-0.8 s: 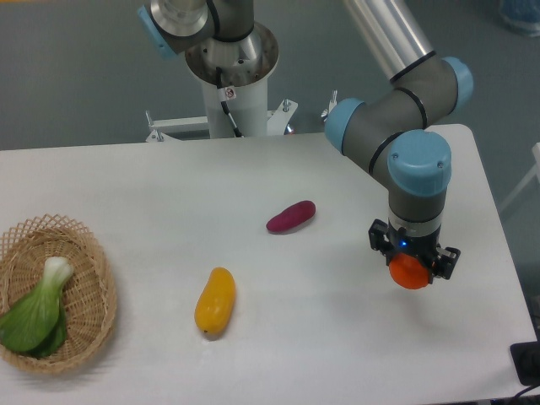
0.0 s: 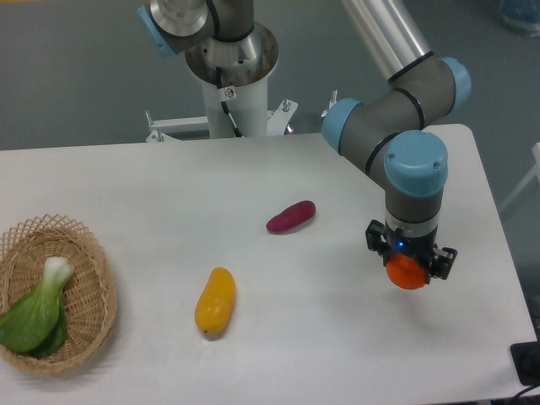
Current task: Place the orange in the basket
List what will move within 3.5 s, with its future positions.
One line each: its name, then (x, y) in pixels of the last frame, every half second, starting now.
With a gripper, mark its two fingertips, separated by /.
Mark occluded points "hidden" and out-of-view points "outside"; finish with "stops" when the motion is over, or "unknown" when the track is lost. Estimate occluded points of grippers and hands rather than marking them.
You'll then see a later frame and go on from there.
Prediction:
orange: (406, 271) (361, 289) (317, 308) (273, 327) (167, 324) (81, 321) (77, 314) (83, 317)
gripper: (423, 279)/(388, 265) (413, 280)/(380, 266) (361, 301)/(328, 289) (295, 330)/(261, 322) (191, 336)/(160, 325) (99, 328)/(73, 312) (50, 322)/(23, 293) (59, 326)/(26, 300)

